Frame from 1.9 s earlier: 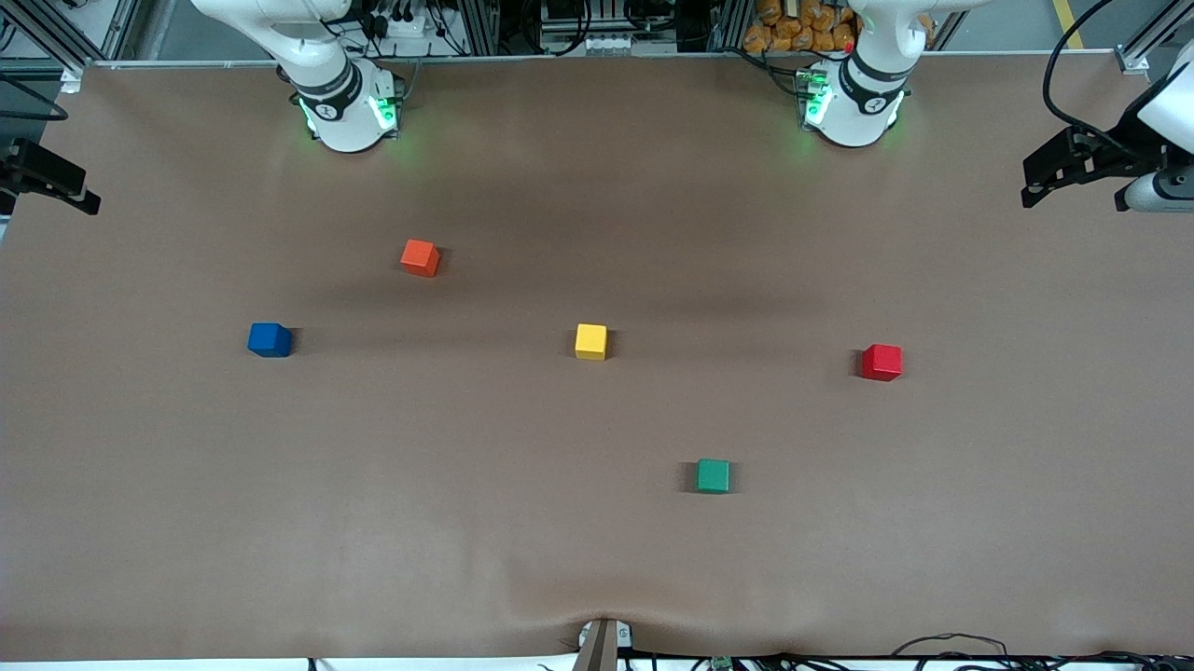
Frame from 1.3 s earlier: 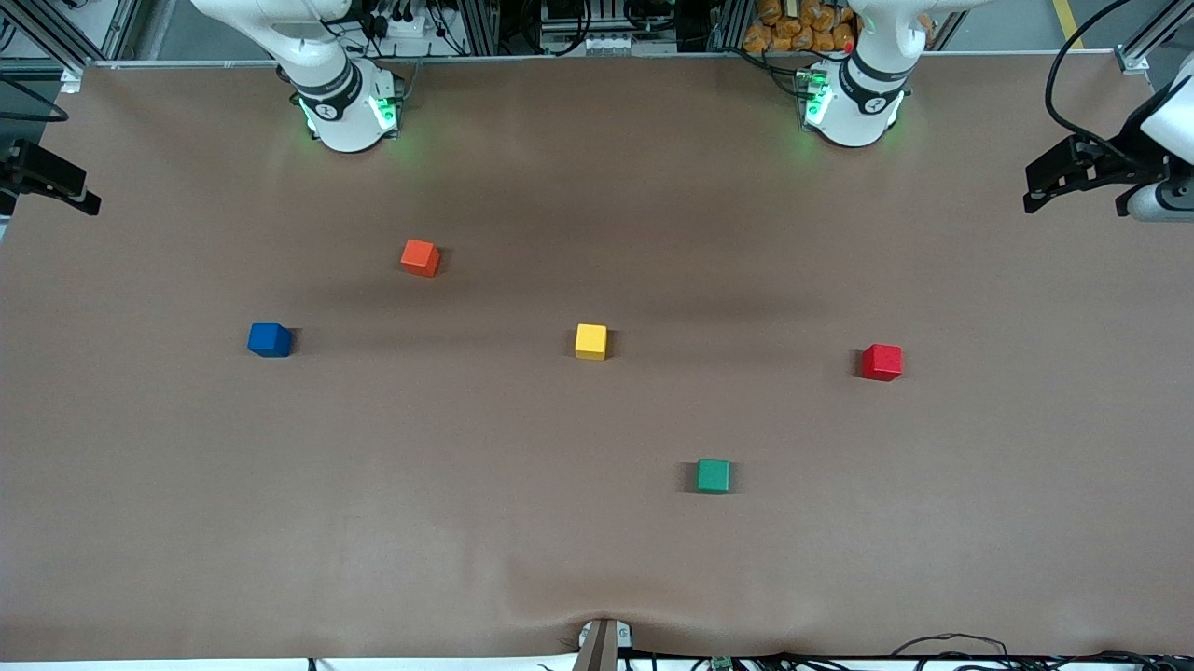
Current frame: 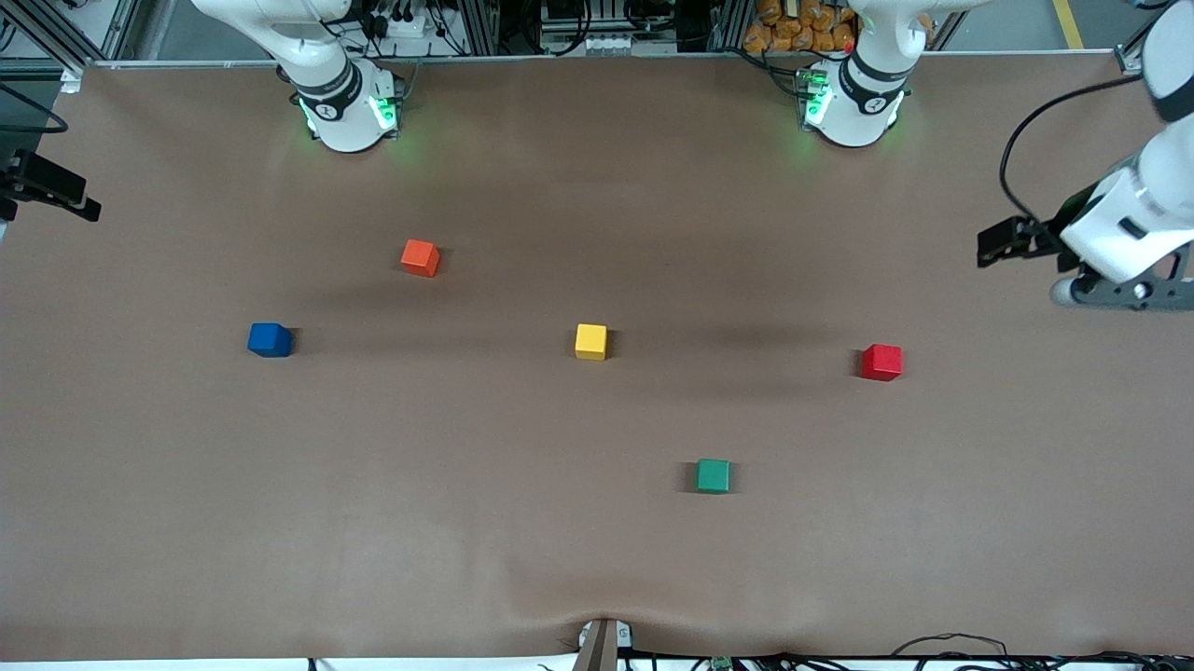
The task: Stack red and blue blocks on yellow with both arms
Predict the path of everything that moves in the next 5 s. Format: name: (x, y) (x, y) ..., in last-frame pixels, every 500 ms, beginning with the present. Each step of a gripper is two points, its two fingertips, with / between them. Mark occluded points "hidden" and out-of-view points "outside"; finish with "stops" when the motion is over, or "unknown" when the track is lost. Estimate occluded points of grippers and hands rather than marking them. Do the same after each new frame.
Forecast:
red block: (881, 362) (881, 362) (881, 362) (881, 362) (881, 362) (881, 362) (881, 362) (885, 366) (888, 369) (877, 366) (850, 357)
robot's left gripper: (981, 267)/(1056, 269) (953, 302)/(1022, 305) (941, 324)/(1004, 325) (912, 347)/(970, 349) (880, 356)/(931, 358) (865, 349)/(913, 351) (858, 358)/(905, 360) (864, 360)/(895, 362) (868, 364)/(896, 366) (874, 363)/(904, 366) (843, 356)/(875, 361)

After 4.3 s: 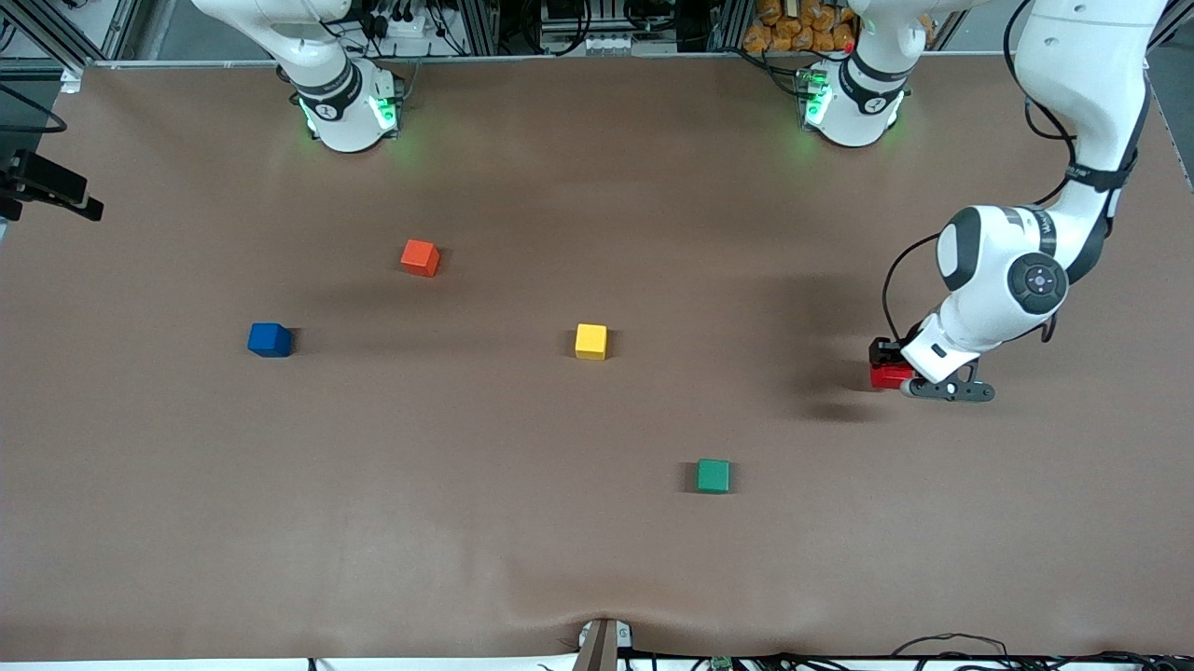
red block: (890, 371) (863, 361) (837, 352) (811, 342) (790, 338) (748, 327) (713, 321) hidden hidden (595, 321) (593, 322)
robot's left gripper: (875, 368)/(904, 369) (863, 359)/(894, 363) (823, 352)/(855, 357) (797, 340)/(829, 343) (776, 334)/(809, 338) (737, 322)/(769, 327) (698, 318)/(729, 323) (642, 321)/(674, 328) (597, 327)/(628, 331) (582, 320)/(611, 323) (574, 322)/(603, 324)

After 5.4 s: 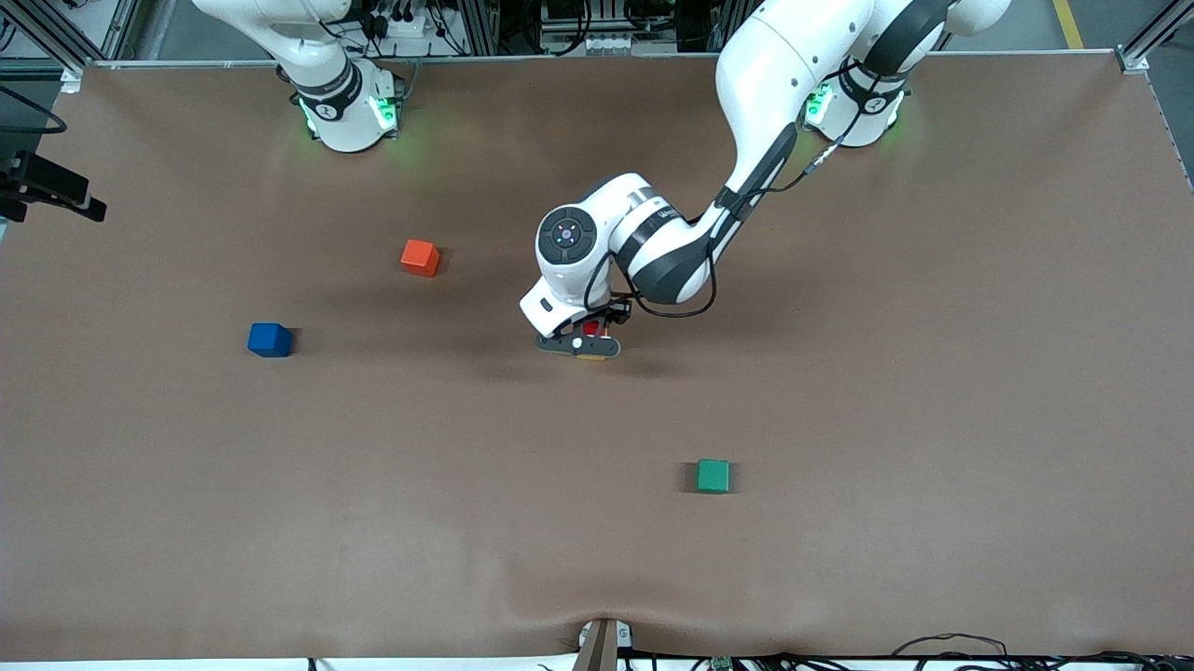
robot's left gripper: (574, 323)/(603, 325) (575, 331)/(604, 333) (571, 333)/(605, 334) (558, 334)/(608, 333) (551, 332)/(603, 325) (617, 354)/(682, 343) (809, 393)/(878, 377) (961, 305)/(1042, 290) (979, 251)/(1059, 249) (962, 233)/(1041, 235) (974, 213)/(1055, 216)
robot's right gripper: (28, 214)/(102, 214) (28, 214)/(102, 214) (31, 217)/(105, 216) (32, 217)/(106, 216) (38, 229)/(111, 228) (64, 250)/(132, 250) (93, 273)/(156, 274) (121, 266)/(183, 271) (129, 261)/(190, 267) (141, 280)/(198, 288) (167, 307)/(215, 308)

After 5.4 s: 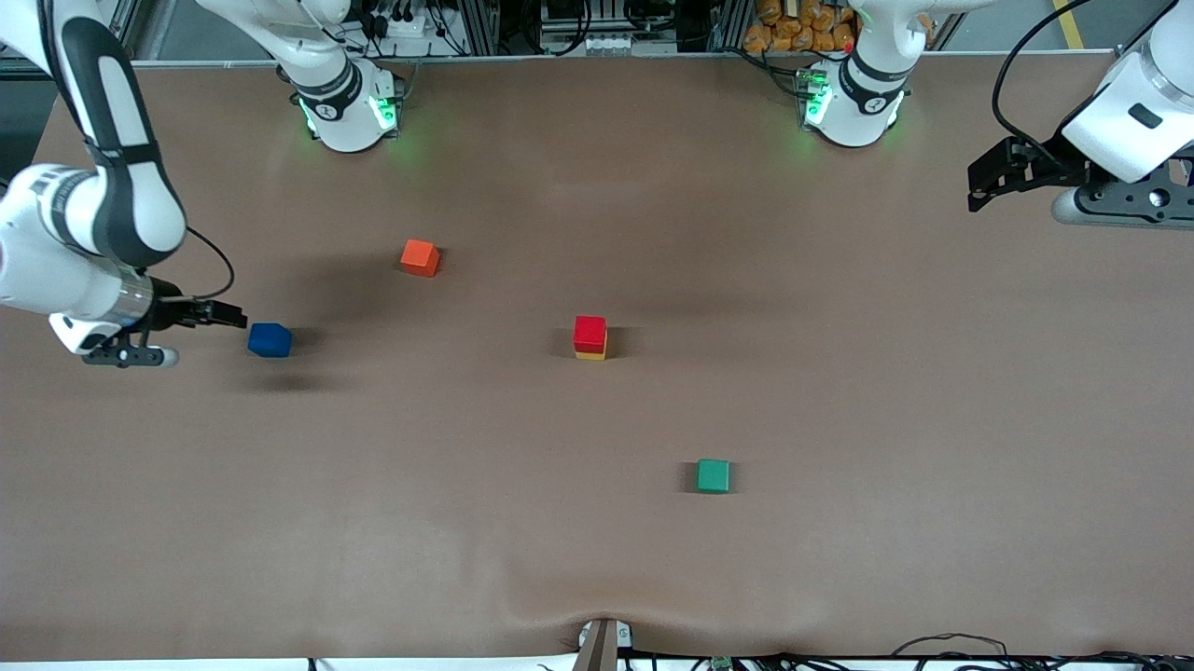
blue block: (271, 339) (271, 339) (271, 339) (271, 339) (267, 339) (265, 329) (290, 309) (329, 286) (445, 276) (523, 310) (580, 325)
robot's left gripper: (973, 212)/(1054, 216) (985, 210)/(1066, 212) (986, 209)/(1067, 210) (989, 207)/(1070, 208) (996, 200)/(1077, 199) (997, 200)/(1077, 199) (995, 200)/(1075, 199) (995, 200)/(1075, 199) (1010, 201)/(1090, 199) stops
robot's right gripper: (194, 323)/(242, 323) (223, 342)/(268, 342) (225, 341)/(270, 341) (231, 339)/(274, 339) (243, 340)/(269, 340) (247, 330)/(273, 328) (260, 308)/(289, 303) (305, 288)/(339, 285) (432, 253)/(469, 250) (512, 315)/(547, 315) (563, 326)/(596, 326)

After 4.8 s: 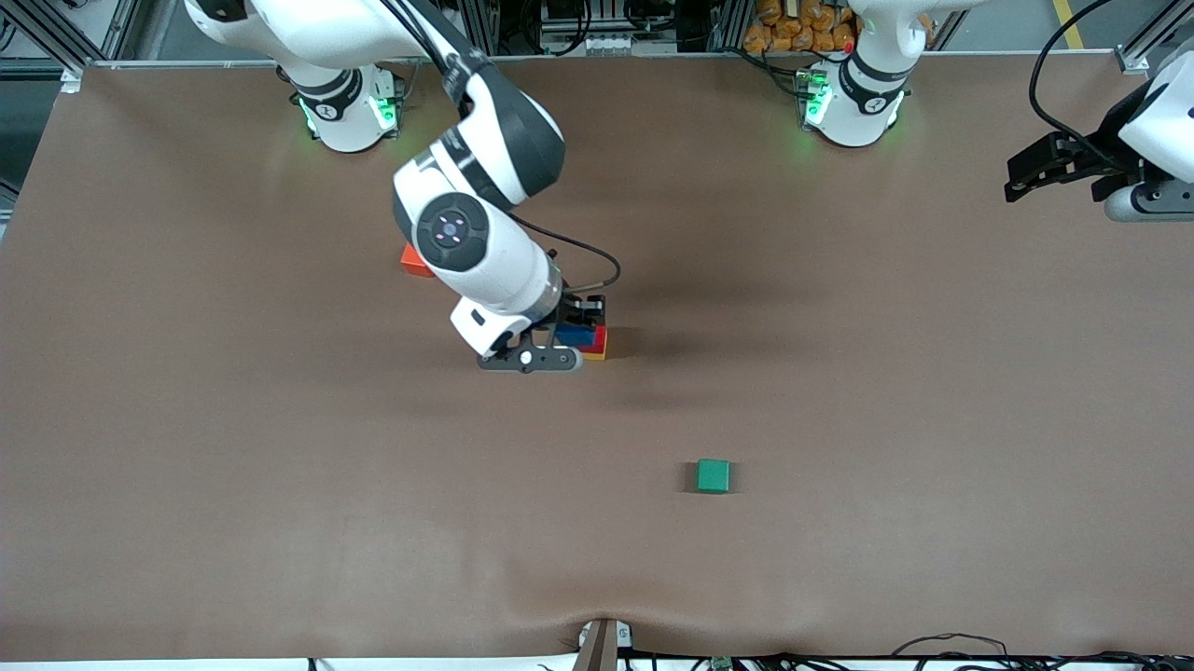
robot's right gripper: (557, 325)/(591, 324) (560, 329)/(593, 330) (570, 320)/(602, 320) (573, 324)/(605, 324) (571, 327)/(603, 327) (570, 327)/(602, 328) (571, 328)/(602, 328) (566, 325)/(610, 325) (550, 325)/(604, 326) (503, 327)/(563, 331) (391, 310)/(455, 325)

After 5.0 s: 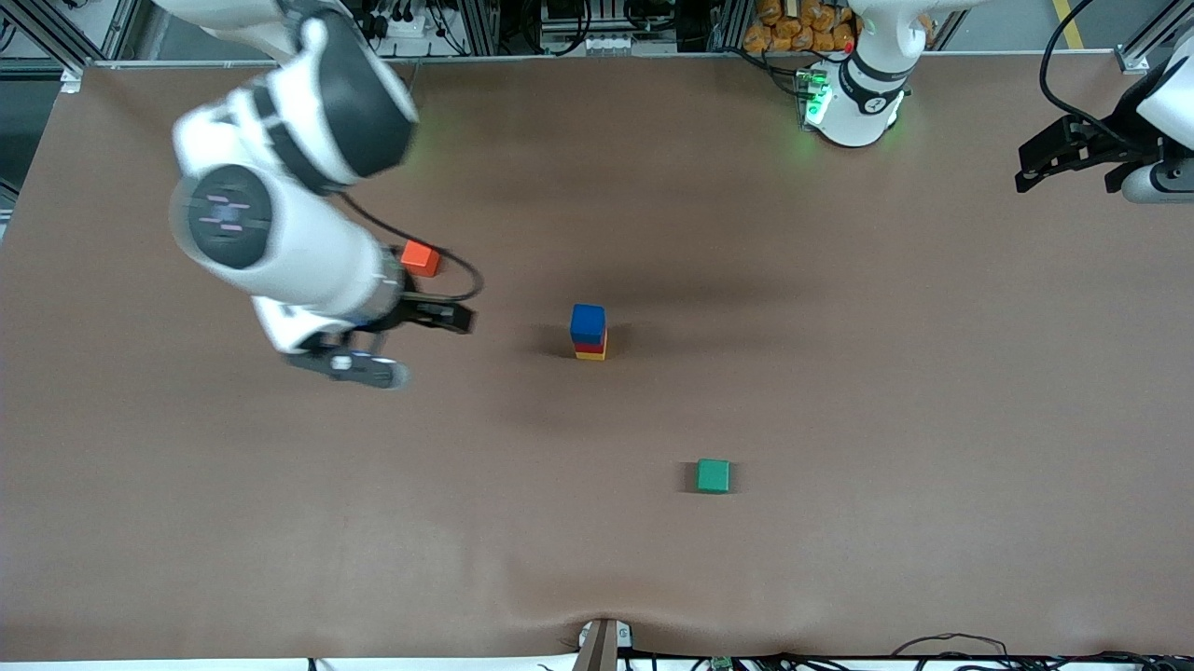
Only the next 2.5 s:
robot's right gripper: (397, 311)/(461, 325) (206, 301)/(275, 319) (75, 230)/(157, 245) (83, 203)/(157, 215) (49, 193)/(127, 205) (30, 207)/(110, 213)

